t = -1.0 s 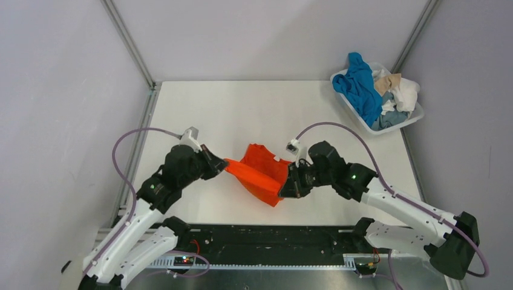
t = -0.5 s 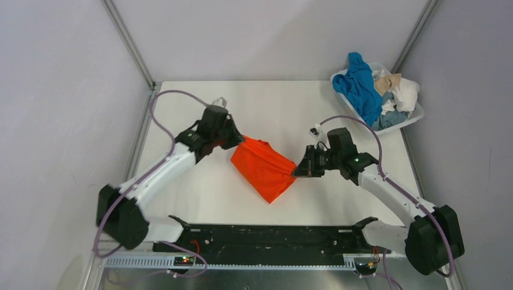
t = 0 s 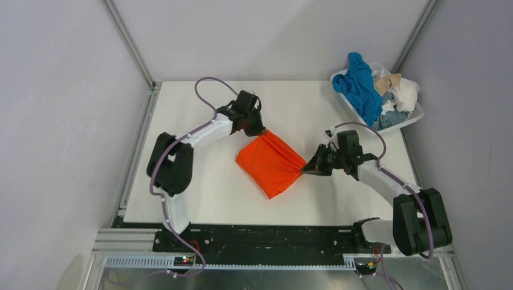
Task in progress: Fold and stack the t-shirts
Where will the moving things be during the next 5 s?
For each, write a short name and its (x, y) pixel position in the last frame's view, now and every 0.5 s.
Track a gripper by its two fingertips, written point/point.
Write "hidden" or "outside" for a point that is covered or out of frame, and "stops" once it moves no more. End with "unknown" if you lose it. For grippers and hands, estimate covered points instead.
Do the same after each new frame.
orange t-shirt: (271, 163) (272, 165) (272, 165) (273, 164) (273, 165) (273, 167) (273, 169) (275, 170) (273, 169) (272, 169) (259, 157)
robot's left gripper: (265, 132)/(265, 132) (258, 136)/(276, 131) (247, 138)/(267, 135) (224, 155)/(243, 148) (260, 145)/(278, 147) (275, 185)/(291, 192) (298, 185)/(314, 194) (268, 156)/(287, 160) (255, 174)/(274, 175) (232, 164)/(252, 160) (248, 164)/(250, 164)
robot's right gripper: (302, 171)/(302, 171) (297, 168)/(310, 177) (272, 160)/(286, 164) (263, 135)/(278, 141) (274, 131)/(290, 137) (285, 162)/(299, 171) (278, 145)/(291, 152) (277, 136)/(294, 141) (281, 153)/(297, 159) (304, 153)/(322, 159) (312, 165)/(331, 171)

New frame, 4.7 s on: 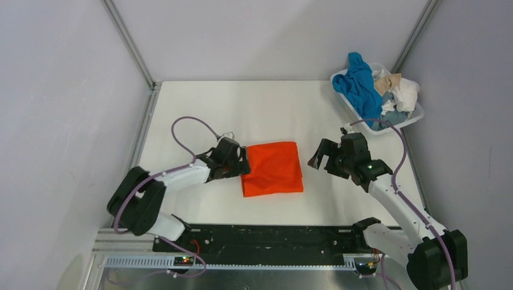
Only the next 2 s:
orange t-shirt: (272, 169) (252, 150) (229, 129) (206, 117) (184, 105)
robot's left gripper: (231, 173)/(250, 169) (246, 156)/(246, 156) (202, 114)/(202, 114) (168, 96)/(168, 96) (148, 88)/(169, 88)
robot's right gripper: (309, 163)/(329, 169) (313, 164)/(333, 171) (319, 168)/(339, 175) (330, 168)/(351, 178) (336, 169)/(357, 181)

